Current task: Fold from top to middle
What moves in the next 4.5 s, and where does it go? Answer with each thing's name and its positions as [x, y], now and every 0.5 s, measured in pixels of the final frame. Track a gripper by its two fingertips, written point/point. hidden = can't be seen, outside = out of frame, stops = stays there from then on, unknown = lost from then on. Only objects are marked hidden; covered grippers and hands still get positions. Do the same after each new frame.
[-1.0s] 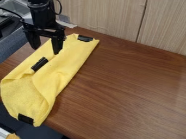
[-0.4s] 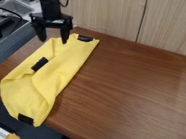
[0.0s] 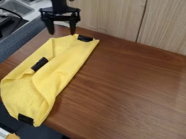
yellow cloth with black tape: [47, 75] [47, 75] [47, 75] [46, 75] [41, 78] [41, 75] [37, 80] [33, 86] [32, 88] [31, 88]
black robot gripper: [52, 34]/[72, 35] [66, 39]/[86, 39] [71, 47]/[89, 47] [77, 46]/[87, 47] [75, 46]/[79, 48] [70, 34]/[75, 36] [59, 38]/[65, 39] [41, 64]/[46, 66] [34, 77]/[39, 79] [32, 76]/[39, 77]

